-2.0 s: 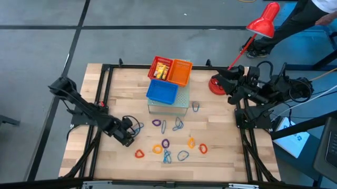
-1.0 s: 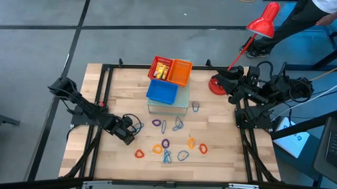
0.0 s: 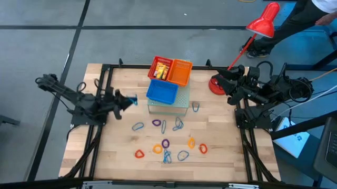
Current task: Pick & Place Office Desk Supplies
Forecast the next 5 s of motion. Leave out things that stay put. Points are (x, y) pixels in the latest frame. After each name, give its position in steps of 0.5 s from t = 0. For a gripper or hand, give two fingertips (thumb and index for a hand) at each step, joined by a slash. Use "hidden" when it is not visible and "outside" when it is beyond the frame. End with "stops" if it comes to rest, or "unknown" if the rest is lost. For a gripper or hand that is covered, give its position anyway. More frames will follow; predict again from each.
blue rubber band: (133, 100) (147, 86) (161, 87) (160, 89) stops
robot's left gripper: (137, 95)/(137, 95) (152, 85)/(152, 85) (164, 86)/(164, 86) (159, 85)/(159, 86) (159, 75)/(161, 79) (137, 79)/(138, 83) (139, 104)/(141, 107) (135, 117)/(137, 121) (132, 125)/(135, 128) (134, 121)/(136, 124) (136, 121)/(138, 124)
robot's right gripper: (215, 76)/(217, 69) (215, 75)/(217, 68) (215, 77)/(216, 70) (215, 77)/(216, 70) (214, 78)/(216, 70) (212, 87)/(211, 80) (230, 92)/(228, 83) (241, 94)/(237, 85) stops

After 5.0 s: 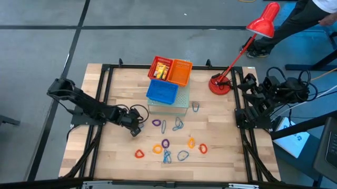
blue rubber band: (138, 127) (141, 125) (143, 123) (147, 116) (151, 107) (155, 98) (158, 95) (160, 93) stops
robot's left gripper: (136, 121)/(138, 124) (136, 123)/(136, 124) (142, 123)/(142, 123) (144, 104)/(144, 104) (148, 96)/(148, 96) (156, 88)/(156, 88) (160, 90)/(160, 90) (160, 86)/(161, 87) (153, 79)/(153, 82) (145, 112)/(145, 115) (147, 141)/(148, 146)

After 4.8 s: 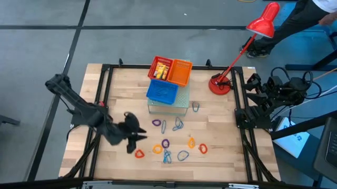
blue rubber band: (167, 157) (167, 157) hidden hidden hidden hidden hidden hidden (180, 127) (177, 112) (174, 97)
robot's left gripper: (147, 132)/(148, 136) (153, 147)/(153, 152) (172, 149)/(171, 153) (169, 155)/(167, 159) (167, 157)/(165, 161) (166, 157)/(164, 160) (165, 159)/(164, 161) (166, 159)/(166, 159) (182, 131)/(182, 131) (171, 86)/(171, 86) (174, 86)/(174, 86)

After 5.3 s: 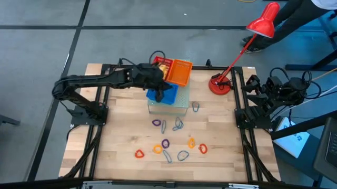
human hand: outside outside (323, 19)/(326, 22) (320, 21)/(324, 23) (318, 23)/(322, 24) outside outside outside outside outside (312, 18)/(314, 21)
robot's left gripper: (171, 85)/(171, 85) (167, 86)/(167, 86) (166, 86)/(167, 88) (166, 87)/(167, 91) (165, 82)/(166, 86) (160, 101)/(160, 106) (163, 134)/(163, 140) (169, 150)/(168, 155) (169, 154)/(166, 158) (168, 153)/(165, 157) (167, 152)/(165, 156)
robot's right gripper: (246, 96)/(241, 88) (246, 96)/(241, 88) (246, 96)/(241, 88) (246, 96)/(241, 88) (252, 91)/(244, 86) (249, 90)/(242, 86) (244, 86)/(237, 81) (232, 88)/(227, 84) (229, 94)/(224, 89) stops

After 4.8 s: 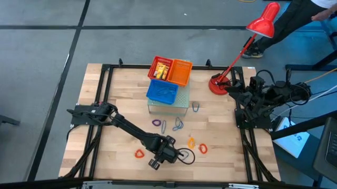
blue rubber band: hidden hidden hidden (199, 141) (194, 121) (187, 97) (181, 83) (175, 76) (169, 70) (166, 79) (165, 87)
human hand: (311, 18)/(313, 20) (312, 19)/(315, 21) (313, 21)/(317, 23) (315, 25)/(317, 28) (314, 22)/(315, 25) (312, 17)/(311, 21) (311, 15)/(310, 19) (312, 16)/(312, 19) (312, 16)/(313, 19) (312, 18)/(315, 21) (312, 19)/(315, 21)
robot's left gripper: (168, 153)/(165, 157) (167, 152)/(165, 156) (167, 152)/(167, 152) (196, 141)/(196, 141) (203, 117)/(203, 117) (192, 87)/(192, 87) (176, 85)/(176, 85) (181, 84)/(181, 84) (163, 69)/(163, 69) (155, 68)/(155, 68) (163, 86)/(163, 86)
robot's right gripper: (229, 94)/(224, 89) (228, 95)/(224, 89) (227, 95)/(223, 90) (229, 93)/(224, 88) (231, 91)/(226, 86) (234, 94)/(229, 86) (233, 96)/(228, 88) (232, 96)/(228, 88) (229, 93)/(226, 85) (228, 89)/(226, 82) (227, 92)/(225, 85)

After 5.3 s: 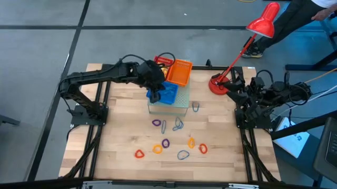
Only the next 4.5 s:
robot's left gripper: (164, 85)/(164, 85) (163, 86)/(163, 86) (169, 81)/(170, 85) (139, 64)/(140, 68) (136, 97)/(137, 100) (147, 113)/(148, 116) (150, 113)/(151, 116) stops
robot's right gripper: (226, 93)/(223, 86) (226, 93)/(223, 86) (225, 92)/(223, 85) (230, 92)/(227, 83) (226, 95)/(223, 86) (227, 93)/(222, 87) (221, 88)/(219, 84) (213, 106)/(218, 102) (204, 109)/(210, 104) (202, 118)/(201, 110)

